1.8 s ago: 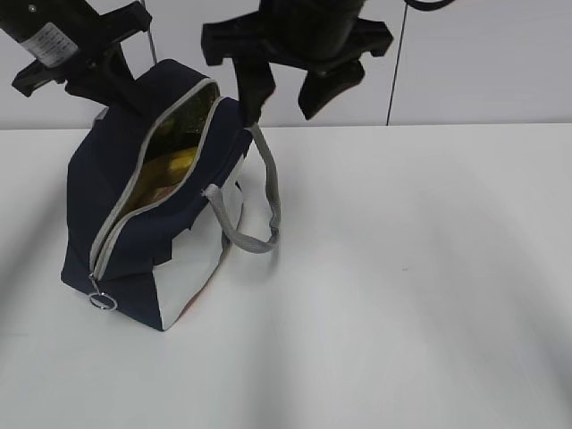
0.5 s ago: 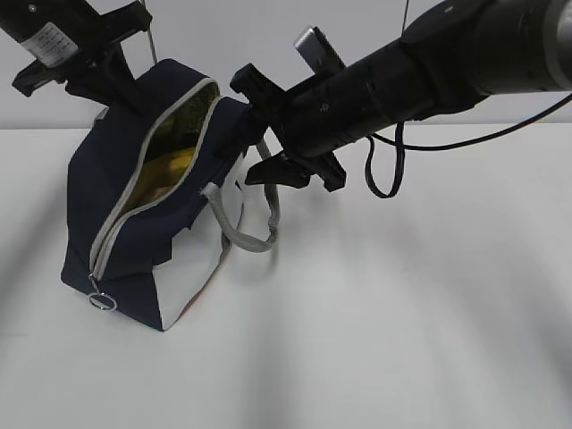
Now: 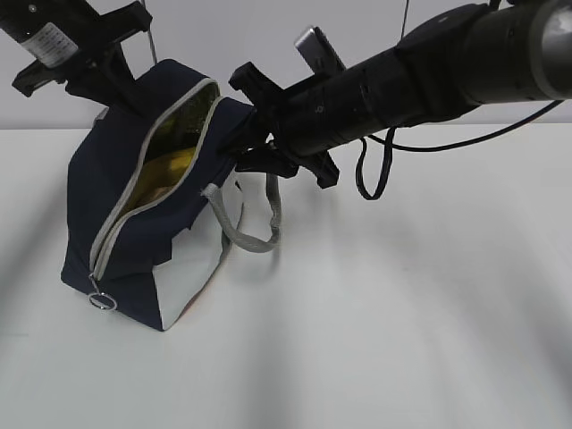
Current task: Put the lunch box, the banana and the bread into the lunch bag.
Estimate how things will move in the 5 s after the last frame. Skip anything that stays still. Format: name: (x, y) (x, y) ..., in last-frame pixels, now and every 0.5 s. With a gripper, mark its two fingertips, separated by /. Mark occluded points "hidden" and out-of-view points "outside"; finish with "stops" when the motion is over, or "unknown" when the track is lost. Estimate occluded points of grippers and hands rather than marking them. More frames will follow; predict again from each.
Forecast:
navy and white lunch bag: (156, 197) (159, 193) (236, 173) (250, 170) (249, 179) (247, 187) stops
yellow banana: (168, 172) (170, 169) (224, 139) (238, 136) (242, 148) (246, 160) (248, 166) stops
robot's left gripper: (146, 112)/(146, 112) (149, 110)/(149, 110) (197, 97)/(197, 97) (222, 97)/(222, 97) (218, 99)/(219, 99) (187, 103)/(212, 87) (135, 65)/(167, 49) (80, 50)/(117, 35) (24, 123)/(63, 111) (21, 141)/(60, 130) (24, 133)/(63, 123)
robot's right gripper: (220, 151)/(236, 165) (221, 148)/(222, 149) (275, 99)/(275, 100) (292, 102)/(292, 103) (286, 109)/(297, 116) (288, 102)/(312, 112) (347, 90)/(378, 86) (328, 61)/(363, 50) (368, 167)/(401, 153) (354, 247)/(383, 231) (297, 290)/(319, 264)

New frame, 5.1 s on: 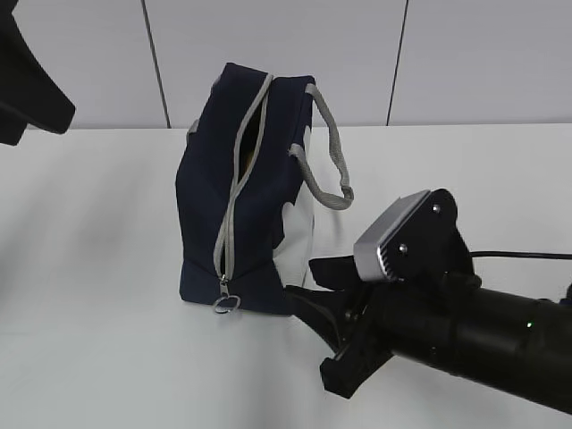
robot's right gripper: (289, 298)/(311, 271) (266, 323)/(287, 297) (233, 327)/(254, 302) (223, 329)/(243, 305) (215, 335)/(235, 311) (209, 325)/(228, 302) (222, 310)/(232, 300) (232, 298)/(232, 298) (229, 298)/(229, 298) (236, 301)/(236, 301) (233, 334)/(233, 334)

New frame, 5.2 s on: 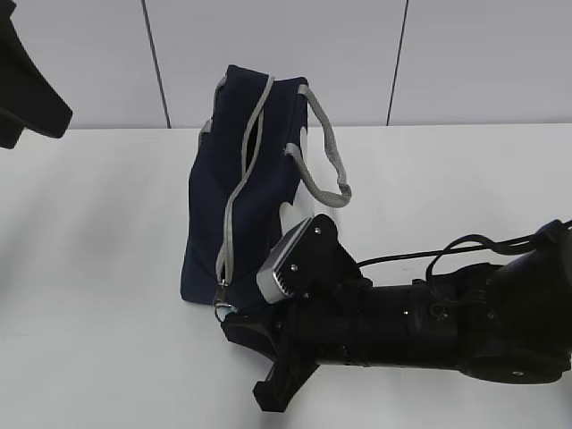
navy and white lunch bag: (251, 191) (252, 190) (253, 187) (251, 185) (248, 185) (244, 183) (240, 181) (240, 172) (241, 165) (243, 174) (240, 155)
robot's left gripper: (21, 135)/(60, 125) (21, 136)/(60, 126) (22, 136)/(61, 126) (22, 136)/(61, 126) (24, 135)/(63, 124) (26, 129)/(65, 119) (30, 120)/(68, 110) (50, 107)/(86, 98) (87, 126)/(120, 120) (110, 137)/(141, 133) (132, 151)/(161, 148)
robot's right gripper: (227, 331)/(227, 331) (224, 291)/(224, 291) (218, 254)/(218, 254) (202, 235)/(202, 235) (206, 207)/(206, 207) (205, 182)/(205, 182) (203, 138)/(203, 138) (223, 88)/(223, 88) (219, 61)/(219, 61) (229, 74)/(229, 74) (217, 24)/(217, 24)

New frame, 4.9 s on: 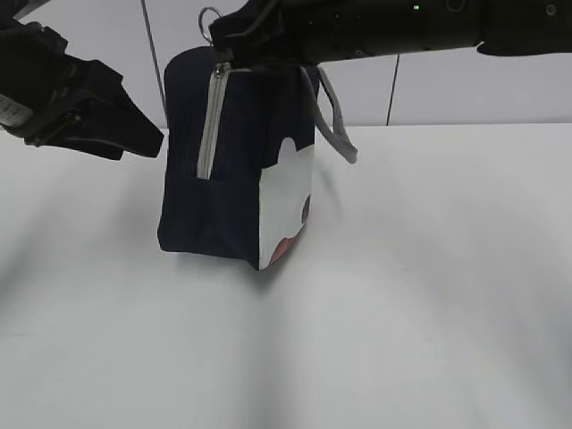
navy and white lunch bag: (240, 155) (240, 159) (240, 163) (240, 165) (241, 166) (242, 165) (243, 163) (244, 161) (247, 165) (250, 171) (251, 177)
robot's left gripper: (130, 149)/(159, 146) (138, 139)/(167, 138) (145, 126)/(172, 126) (149, 111)/(174, 118) (174, 127)/(196, 136) (183, 126)/(191, 129) (187, 125)/(188, 125) (189, 126)/(189, 127) (191, 140)/(192, 140) (192, 151)/(192, 151) (197, 167)/(198, 167)
robot's right gripper: (218, 32)/(218, 32) (221, 18)/(221, 18) (223, 39)/(223, 39) (221, 41)/(221, 41) (220, 42)/(220, 42) (220, 42)/(220, 42) (225, 38)/(225, 38) (242, 24)/(242, 24) (250, 19)/(250, 19) (265, 39)/(265, 39) (255, 18)/(255, 18)

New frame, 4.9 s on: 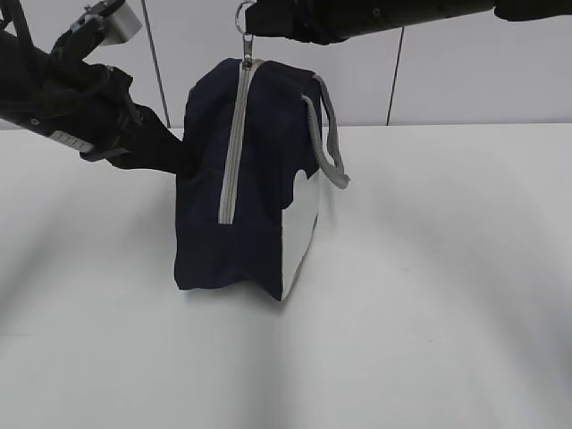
navy and white lunch bag: (251, 178) (250, 175) (250, 174) (250, 180) (249, 183) (249, 185) (250, 187) (252, 188) (244, 197) stops
robot's left gripper: (197, 167)/(198, 167) (198, 169)/(199, 169) (198, 170)/(198, 170) (197, 175)/(197, 175) (194, 182)/(194, 182) (193, 187)/(193, 187) (193, 189)/(193, 189) (194, 188)/(195, 189) (156, 113)/(179, 116) (172, 50)/(200, 44) (215, 75)/(240, 69)
robot's right gripper: (255, 19)/(255, 19) (254, 16)/(254, 16) (249, 9)/(249, 9) (266, 31)/(266, 31) (274, 47)/(274, 47) (274, 56)/(274, 56) (288, 70)/(288, 70) (284, 81)/(284, 81) stops

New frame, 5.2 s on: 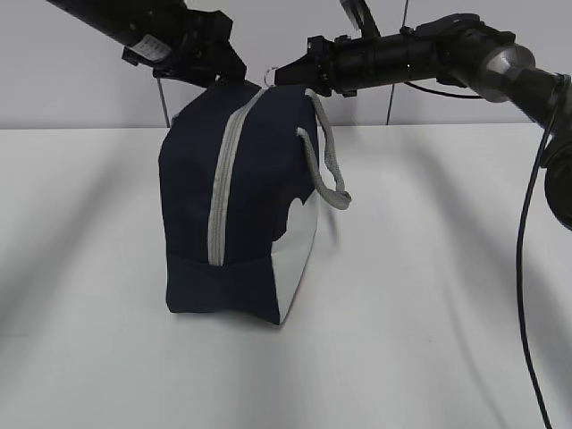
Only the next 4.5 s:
navy and white lunch bag: (240, 199) (240, 199) (243, 193) (243, 186) (242, 187) (241, 187) (239, 188) (233, 191) stops
robot's left gripper: (221, 82)/(244, 76) (233, 85)/(242, 83) (247, 77)/(248, 77) (246, 69)/(248, 69) (246, 69)/(248, 69) (245, 66)/(250, 65) (229, 59)/(259, 54) (190, 75)/(219, 71) (166, 79)/(194, 77) (159, 91)/(188, 88)
robot's right gripper: (280, 79)/(280, 79) (281, 78)/(281, 78) (284, 74)/(284, 74) (284, 90)/(284, 90) (284, 101)/(284, 101) (286, 98)/(291, 103) (287, 75)/(299, 86) (285, 55)/(292, 62) (292, 33)/(298, 41) (333, 8)/(341, 19)

